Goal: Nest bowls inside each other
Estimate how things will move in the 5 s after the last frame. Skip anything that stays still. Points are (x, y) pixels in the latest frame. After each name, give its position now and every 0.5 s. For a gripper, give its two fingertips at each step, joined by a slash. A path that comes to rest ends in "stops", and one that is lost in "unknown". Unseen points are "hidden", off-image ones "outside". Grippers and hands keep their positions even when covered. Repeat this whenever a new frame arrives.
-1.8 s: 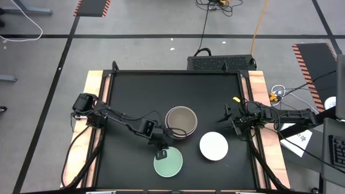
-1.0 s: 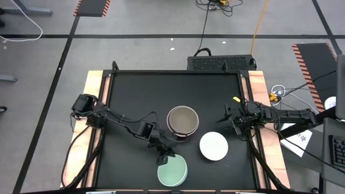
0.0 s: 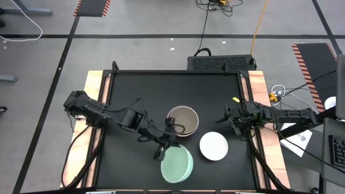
green bowl: (177, 164) (181, 126) (185, 108) (186, 101) (182, 111) (180, 119) (182, 121) (183, 123) (181, 122) (177, 121) (181, 128)
gray bowl: (183, 120) (183, 120) (183, 120) (183, 120) (183, 120) (183, 120) (183, 122) (183, 123) (181, 123) (178, 122) (182, 129)
pink bowl: (183, 122) (183, 122) (183, 122) (183, 122) (183, 122) (183, 122) (183, 123) (183, 125) (181, 125) (178, 124) (182, 130)
left gripper: (181, 145)/(180, 148) (181, 109)/(180, 112) (185, 93)/(183, 95) (184, 88)/(182, 90) (180, 98)/(179, 100) (180, 106)/(179, 109) (181, 108)/(180, 110) (182, 110)/(181, 112) (180, 109)/(180, 112) (177, 109)/(177, 112) (180, 115)/(179, 118)

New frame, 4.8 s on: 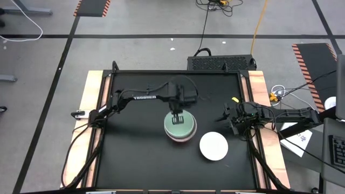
green bowl: (179, 124) (183, 134) (180, 134) (176, 131) stops
gray bowl: (180, 125) (184, 134) (181, 135) (177, 133) stops
pink bowl: (181, 127) (184, 135) (182, 136) (178, 134) stops
left gripper: (178, 112)/(178, 114) (182, 121)/(182, 123) (180, 122)/(179, 125) (177, 120)/(177, 122) (179, 117)/(177, 124) (179, 116)/(177, 125) (177, 110)/(174, 120) (171, 104)/(170, 116) (161, 101)/(161, 110) (142, 99)/(142, 106) (137, 98)/(137, 104)

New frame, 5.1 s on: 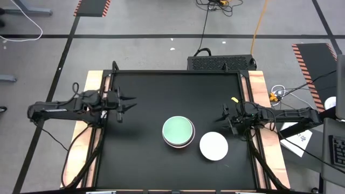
left gripper: (136, 98)/(137, 104) (137, 100)/(138, 106) (136, 104)/(137, 110) (135, 108)/(136, 114) (137, 110)/(137, 115) (137, 108)/(137, 113) (137, 111)/(137, 117) stops

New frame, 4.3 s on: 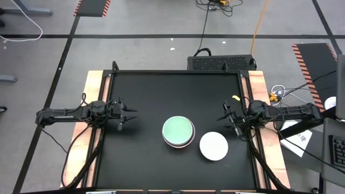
white bowl: (213, 146) (213, 146) (213, 146) (213, 146) (213, 146) (213, 146) (216, 144) (214, 143) (213, 141) (215, 139) (216, 135)
right gripper: (216, 120)/(221, 127) (215, 124)/(220, 130) (214, 127)/(219, 132) (217, 130)/(219, 135) (219, 131)/(219, 136) (220, 131)/(219, 137) (222, 132)/(219, 135) (216, 131)/(215, 133) (213, 129)/(211, 131) (214, 126)/(213, 128) (216, 121)/(215, 123)

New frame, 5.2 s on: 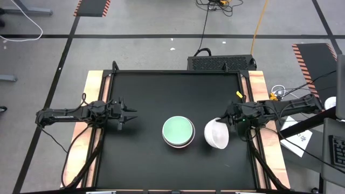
white bowl: (216, 134) (213, 131) (210, 128) (205, 125) (201, 122) (196, 120) (189, 119) (183, 117) (180, 120) (181, 124) (183, 126)
right gripper: (216, 120)/(216, 121) (215, 116)/(214, 118) (212, 113)/(211, 115) (207, 110)/(206, 112) (202, 107)/(201, 109) (196, 106)/(195, 107) (188, 104)/(187, 107) (181, 103)/(179, 106) (177, 107)/(175, 110) (177, 112)/(176, 114) (181, 112)/(180, 115)

